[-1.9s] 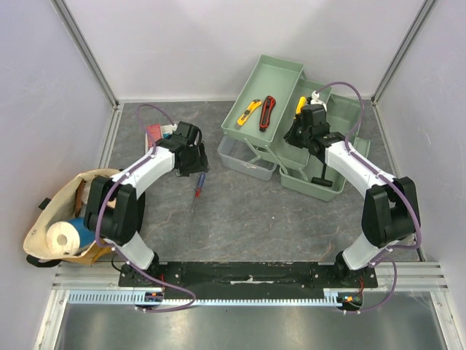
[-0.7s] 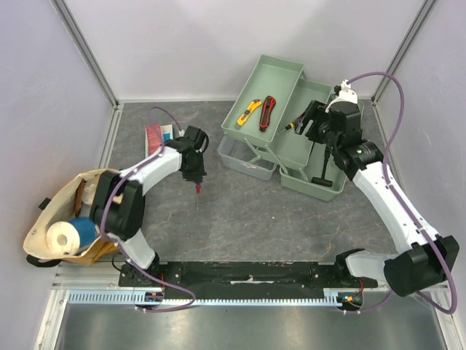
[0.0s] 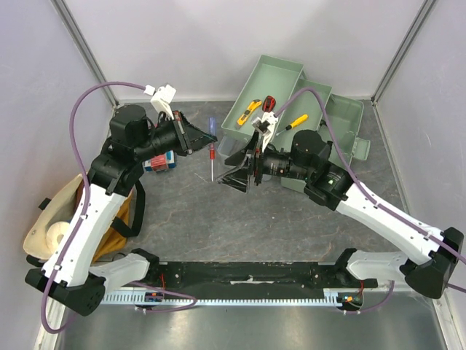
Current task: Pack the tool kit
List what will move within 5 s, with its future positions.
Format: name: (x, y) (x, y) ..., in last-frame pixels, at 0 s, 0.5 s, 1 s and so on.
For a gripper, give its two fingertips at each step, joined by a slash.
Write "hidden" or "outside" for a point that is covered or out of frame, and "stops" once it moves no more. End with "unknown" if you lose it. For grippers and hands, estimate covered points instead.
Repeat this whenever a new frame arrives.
green toolbox with clear lid: (291, 131) (291, 131) (291, 131) (291, 131) (291, 131) (291, 131) (291, 131) (288, 132) (276, 133) (263, 133) (260, 131)
blue and red screwdriver: (212, 149) (215, 145) hidden hidden hidden hidden (308, 137) (304, 138) (293, 139) (281, 140) (282, 139)
yellow screwdriver: (293, 125) (293, 125) (292, 125) (291, 126) (290, 126) (289, 122) (290, 121) (287, 124) (273, 124) (261, 123) hidden
yellow utility knife: (248, 113) (248, 113) (248, 113) (248, 113) (248, 113) (248, 113) (248, 113) (245, 114) (232, 119) (224, 122) (231, 119)
red and black utility knife: (267, 113) (267, 113) (267, 113) (267, 113) (267, 113) (267, 113) (267, 113) (264, 114) (251, 117) (243, 120) (251, 117)
black mallet: (324, 166) (324, 166) (324, 166) (324, 166) (324, 166) (324, 166) (324, 166) (321, 166) (310, 166) (298, 165) (292, 165)
robot's left gripper: (214, 137)/(214, 137) (217, 137)/(218, 137) (199, 140)/(212, 141) (196, 148)/(210, 148) (195, 149)/(210, 147) (193, 138)/(206, 133) (216, 136)/(225, 136) (225, 144)/(225, 144) (206, 153)/(206, 153) (196, 149)/(196, 149) (191, 134)/(191, 134)
robot's right gripper: (217, 177)/(225, 161) (209, 165)/(209, 165) (252, 137)/(252, 137) (301, 130)/(301, 130) (299, 144)/(302, 145) (309, 126)/(323, 133) (337, 144)/(350, 153) (343, 156)/(355, 167) (337, 170)/(350, 180) (320, 172)/(326, 176) (308, 175)/(311, 178)

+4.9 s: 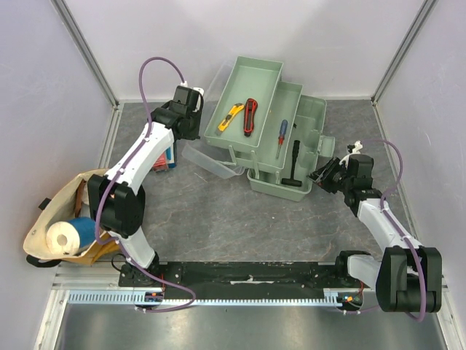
green toolbox with clear lid: (260, 131) (262, 131) (265, 127) (268, 125) (272, 124) (273, 123) (275, 122) (276, 122) (286, 132) stops
blue and red screwdriver: (281, 139) (286, 141) (290, 143) (293, 144) hidden hidden hidden hidden hidden hidden hidden
yellow utility knife: (230, 119) (238, 120) (246, 122) hidden (261, 130) (262, 129) (264, 128) (266, 128) (274, 137) stops
red and black utility knife: (250, 117) (258, 120) (264, 122) hidden (278, 125) (280, 126) (283, 126) (285, 128) hidden hidden (294, 138)
robot's left gripper: (191, 134)/(191, 134) (197, 128)/(197, 128) (211, 121)/(211, 121) (235, 118)/(235, 118) (250, 117)/(250, 118) (264, 114)/(264, 115) (264, 116)/(271, 121) (272, 122)/(281, 127) (273, 121)/(286, 126) (233, 99)/(253, 103) (162, 91)/(191, 96)

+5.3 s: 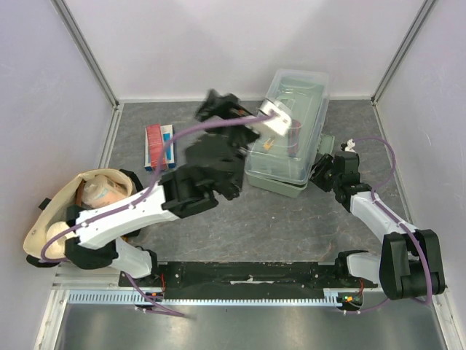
green toolbox with clear lid: (287, 133) (287, 134) (287, 134) (285, 134) (277, 133) (267, 136) stops
yellow utility knife: (275, 138) (275, 138) (274, 138) (272, 137) (265, 137) (255, 144) stops
red and black utility knife: (294, 138) (294, 138) (294, 138) (292, 137) (284, 137) (274, 139) stops
robot's left gripper: (214, 90)/(239, 107) (244, 115)/(264, 130) (242, 123)/(258, 126) (248, 149)/(260, 151) (243, 151)/(250, 152) (237, 164)/(245, 166) (221, 140)/(240, 142) (225, 138)/(242, 136) (233, 132)/(249, 130) (237, 134)/(252, 130) (238, 134)/(251, 130)
robot's right gripper: (305, 173)/(312, 178) (314, 168)/(327, 175) (323, 145)/(342, 156) (308, 144)/(320, 150) (297, 143)/(306, 147) (288, 147)/(298, 150) (322, 133)/(336, 145) (326, 156)/(327, 164) (310, 148)/(310, 156) (301, 134)/(301, 141) (299, 131)/(296, 145)

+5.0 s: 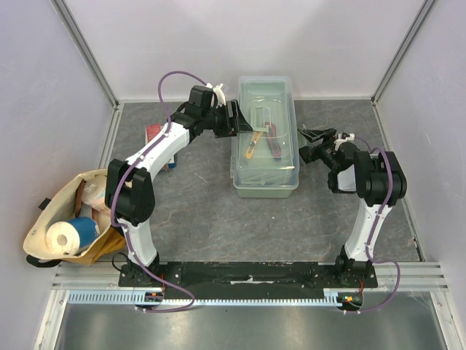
robot's right gripper: (299, 131)/(296, 144) (297, 133)/(292, 147) (299, 126)/(297, 138) (298, 129)/(301, 138) (300, 119)/(304, 127) (299, 125)/(300, 128) (301, 125)/(302, 127) (314, 134)/(314, 134) (300, 144)/(300, 144) (297, 140)/(297, 140) (315, 145)/(315, 145)

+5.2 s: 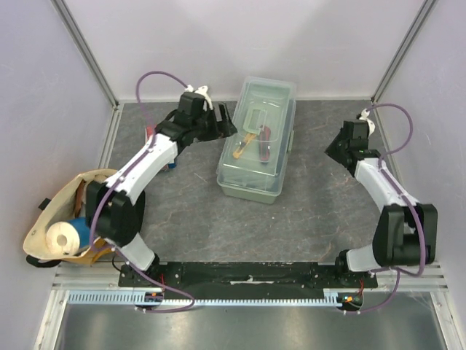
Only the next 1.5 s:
robot's left gripper: (215, 134)/(235, 129) (183, 160)/(205, 158) (163, 181)/(185, 183) (143, 182)/(167, 183)
robot's right gripper: (328, 149)/(332, 152) (337, 148)/(357, 160) (352, 166)/(375, 177) (363, 173)/(386, 187)

